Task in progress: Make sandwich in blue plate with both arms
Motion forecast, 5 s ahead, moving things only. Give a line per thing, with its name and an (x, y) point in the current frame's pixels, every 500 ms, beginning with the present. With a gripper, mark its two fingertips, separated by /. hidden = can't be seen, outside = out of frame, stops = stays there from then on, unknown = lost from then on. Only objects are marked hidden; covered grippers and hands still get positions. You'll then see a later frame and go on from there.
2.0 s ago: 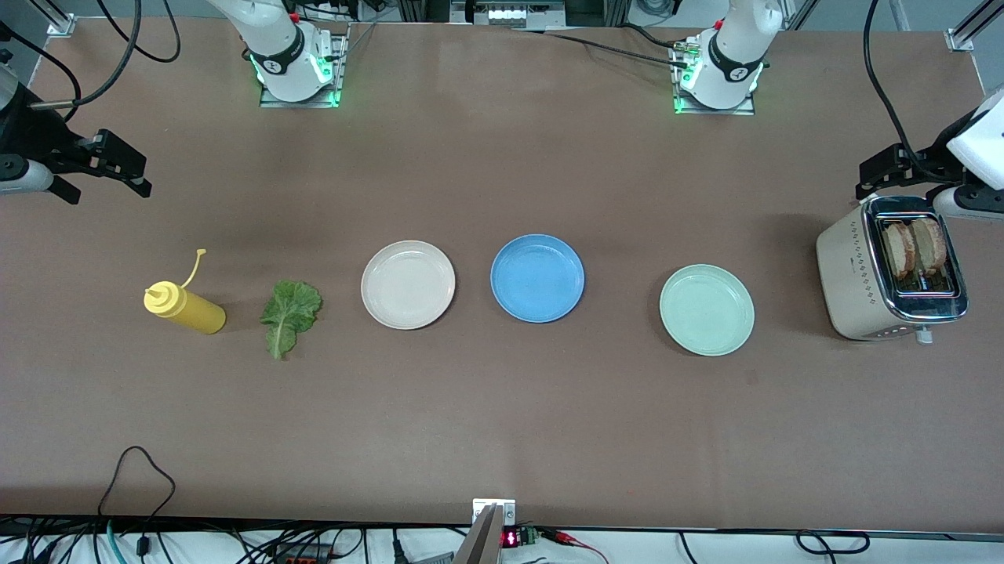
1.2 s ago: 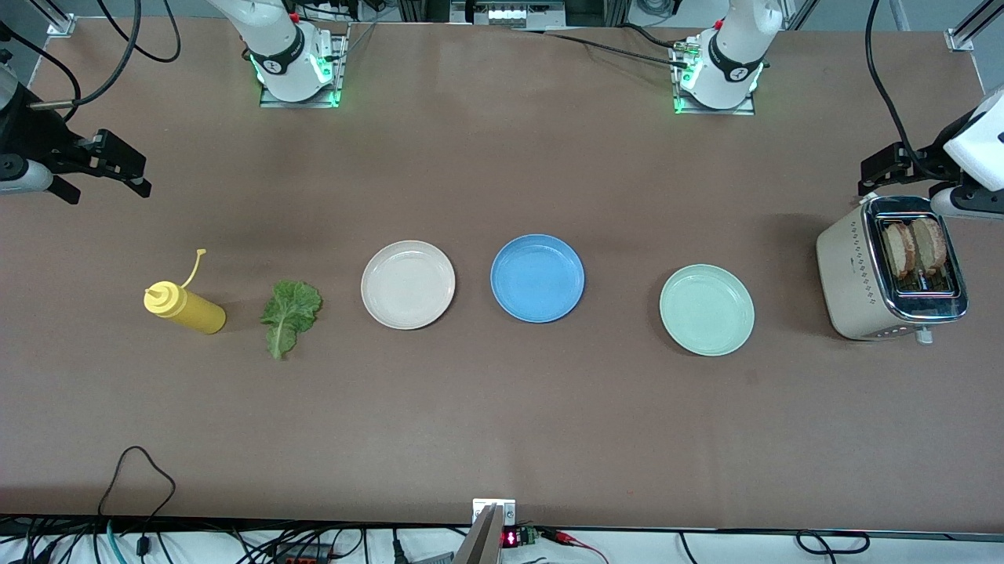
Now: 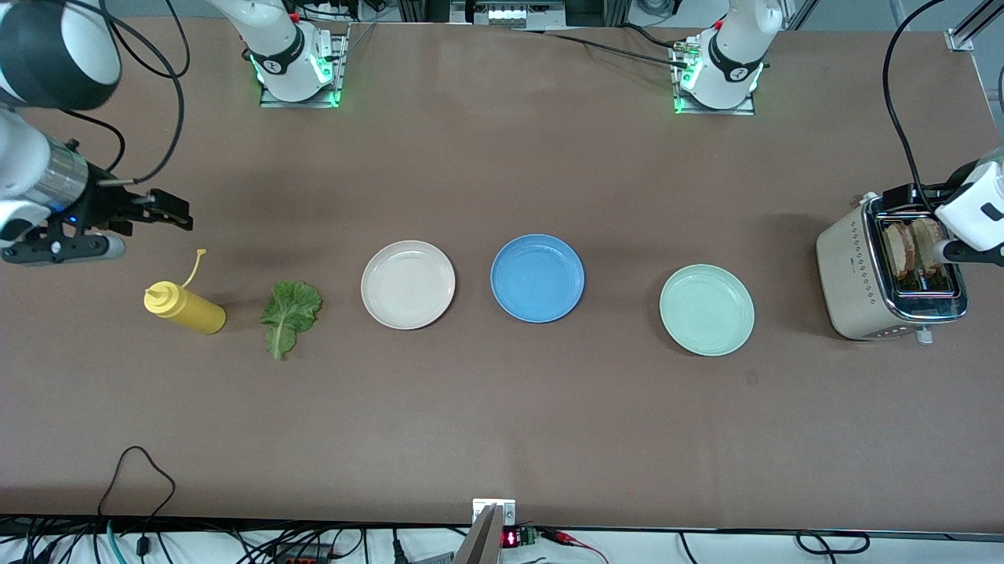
green lettuce leaf: (290, 316) (290, 316) (290, 316) (290, 316) (290, 316) (290, 317) (286, 319) (278, 308) (268, 293) (271, 279) (288, 270)
bread slice: (899, 251) (899, 251) (899, 251) (899, 251) (899, 251) (899, 251) (899, 251) (894, 251) (887, 252) (876, 257) (818, 257)
robot's left gripper: (891, 207)/(959, 207) (881, 214)/(947, 215) (878, 226)/(943, 227) (880, 229)/(944, 230) (884, 244)/(945, 245) (889, 254)/(932, 254) (896, 247)/(903, 247) (908, 243)/(913, 243) (913, 233)/(918, 233) (912, 238)/(917, 238) (858, 234)/(863, 235)
robot's right gripper: (131, 231)/(187, 226) (172, 281)/(223, 276) (221, 322)/(266, 317) (248, 345)/(290, 340) (260, 346)/(289, 342) (274, 345)/(279, 344) (271, 348)/(272, 347) (257, 340)/(259, 340) (252, 327)/(254, 326) (263, 310)/(264, 310) (282, 301)/(284, 300)

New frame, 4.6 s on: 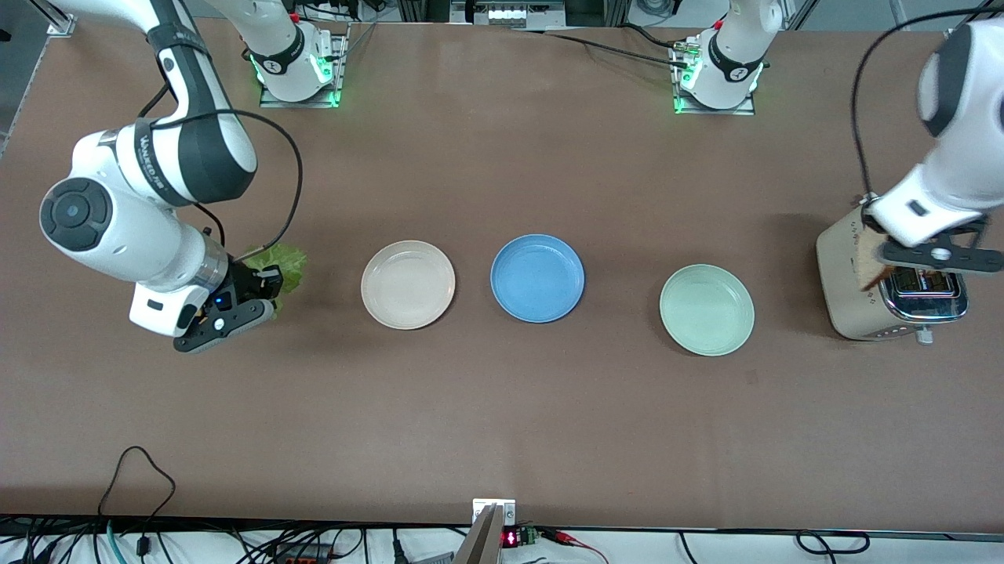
green lettuce leaf: (274, 276) (293, 269) (312, 265) hidden hidden hidden hidden hidden hidden hidden hidden
bread slice: (872, 258) (804, 257) (712, 262) (643, 267) (592, 270) (549, 272) (537, 267) (532, 268) (537, 276) stops
robot's left gripper: (888, 236)/(893, 237) (847, 238)/(853, 239) (720, 249)/(724, 251) (650, 258)/(652, 259) (610, 274)/(611, 276) (567, 264)/(567, 265) (555, 262)/(556, 263) (550, 260)/(554, 265) (595, 271)/(611, 292) (669, 270)/(698, 292) (759, 257)/(807, 273)
robot's right gripper: (268, 307)/(270, 306) (288, 301)/(289, 300) (310, 297)/(311, 296) (337, 288)/(338, 287) (374, 278)/(376, 277) (397, 273)/(398, 272) (418, 278)/(419, 277) (433, 285)/(434, 283) (465, 291)/(466, 290) (507, 297)/(508, 296) (534, 285)/(535, 284)

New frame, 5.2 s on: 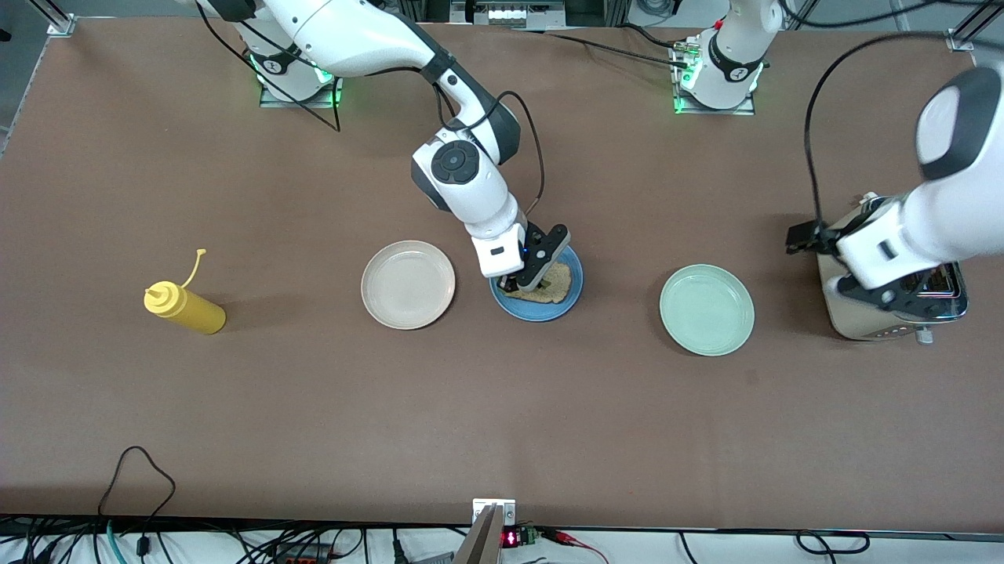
robot's left gripper: (788, 250)/(843, 265) (807, 235)/(866, 249) (807, 235)/(866, 249) (807, 236)/(866, 249) (807, 236)/(866, 249) (816, 238)/(876, 249) stops
robot's right gripper: (537, 286)/(538, 285) (522, 304)/(540, 281) (447, 317)/(485, 282) (261, 338)/(313, 305) (149, 305)/(196, 259) (61, 284)/(91, 230) (54, 297)/(78, 246) (105, 322)/(128, 277) (135, 326)/(157, 284) (160, 331)/(179, 291) (177, 333)/(195, 293)

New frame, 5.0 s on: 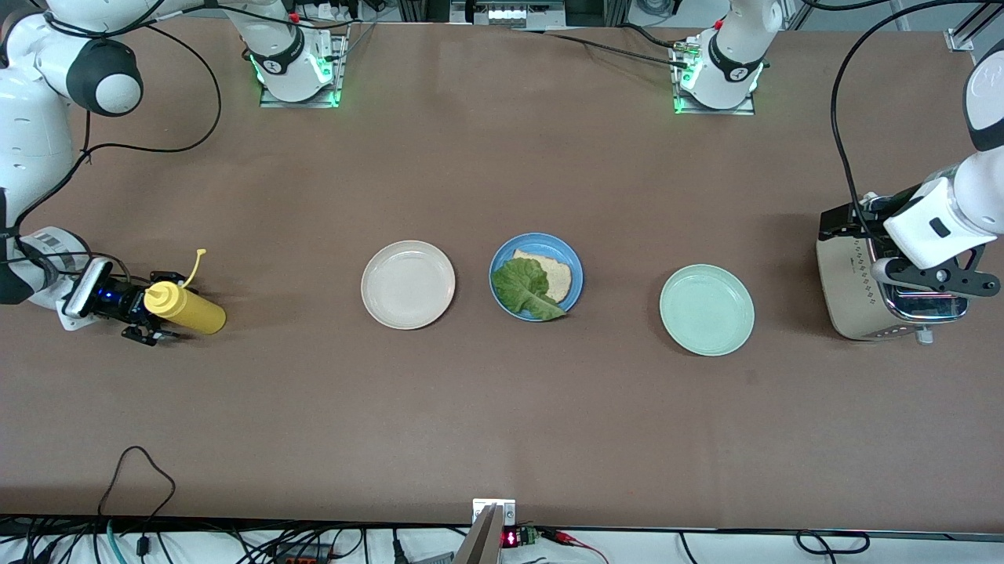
yellow mustard bottle: (187, 307) (187, 307) (183, 311) (199, 324) (219, 338) (261, 337) (315, 328) (369, 318) (410, 296) (441, 284) (450, 281)
robot's right gripper: (177, 333)/(194, 293) (194, 336)/(209, 295) (200, 331)/(210, 305) (196, 341)/(202, 318) (232, 360)/(235, 334) (252, 366)/(255, 339) (298, 357)/(302, 330) (353, 337)/(358, 311) (400, 316)/(406, 292) (429, 305)/(432, 284) (442, 300)/(443, 280)

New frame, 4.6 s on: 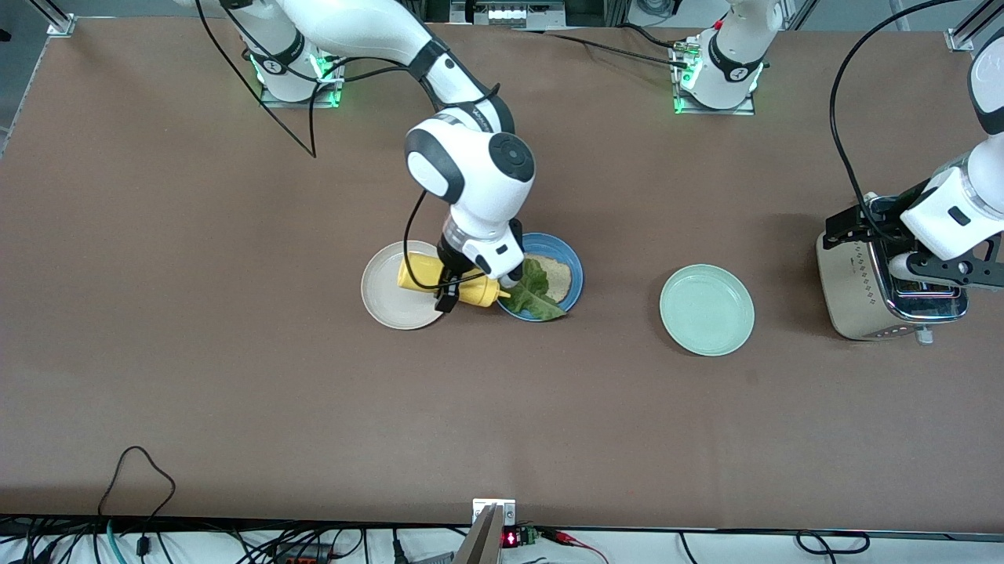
bread slice: hidden hidden hidden hidden (927, 246) (927, 246) (927, 246) (936, 242) (939, 210) (787, 240) (627, 280)
yellow mustard bottle: (449, 282) (450, 281) (379, 290) (266, 295) (166, 297) (154, 292) (196, 302) (214, 301) stops
robot's left gripper: (827, 243)/(885, 251) (827, 241)/(885, 248) (825, 239)/(883, 247) (876, 233)/(941, 236) (946, 243)/outside (913, 253)/(967, 257) (927, 246)/(941, 247) (946, 238)/(951, 238) (966, 195)/(973, 196) (810, 228)/(816, 228) (635, 273)/(639, 273)
robot's right gripper: (435, 303)/(437, 282) (439, 301)/(441, 281) (377, 316)/(382, 291) (260, 319)/(267, 289) (187, 316)/(193, 287) (184, 309)/(187, 283) (221, 317)/(225, 294) (235, 317)/(240, 293) (208, 318)/(217, 276) (148, 301)/(156, 258) (76, 300)/(89, 253)

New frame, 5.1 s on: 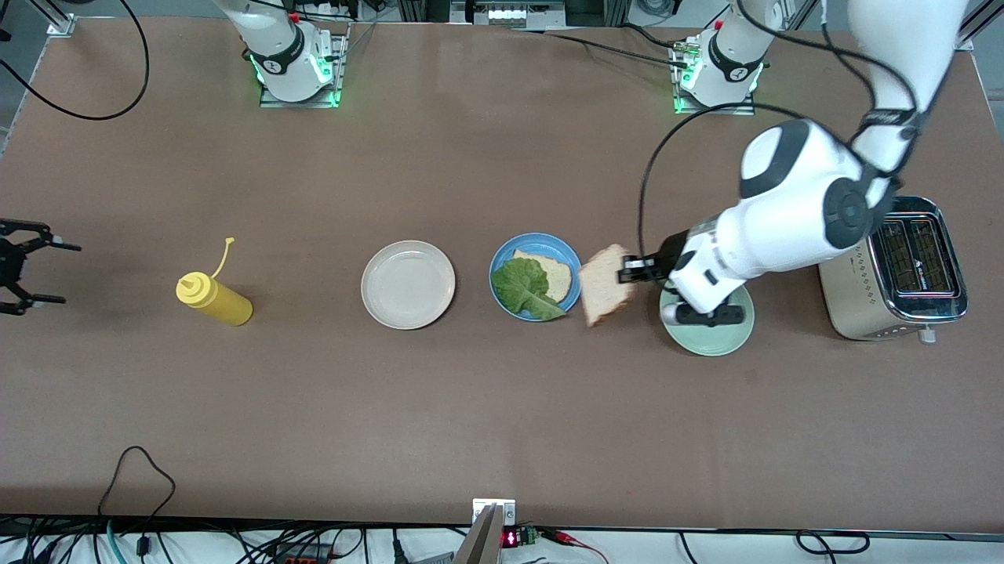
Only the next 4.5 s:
bread slice: (606, 285) (541, 290) (531, 285) (527, 271) (532, 272) (537, 272) (543, 274) stops
robot's left gripper: (619, 277)/(623, 277) (544, 286)/(548, 286) (543, 277)/(546, 278) (543, 264)/(546, 265) (542, 261)/(544, 262) (553, 270)/(555, 271) (557, 274)/(571, 281) (566, 278)/(589, 291) (624, 282)/(653, 303) (685, 287)/(721, 307)
robot's right gripper: (65, 298)/(80, 250) (35, 282)/(73, 243) (52, 275)/(107, 252) (76, 241)/(139, 231) (93, 201)/(161, 196) (63, 180)/(132, 176) (61, 193)/(133, 187) (43, 190)/(117, 186) (29, 193)/(104, 190) (22, 196)/(96, 194)

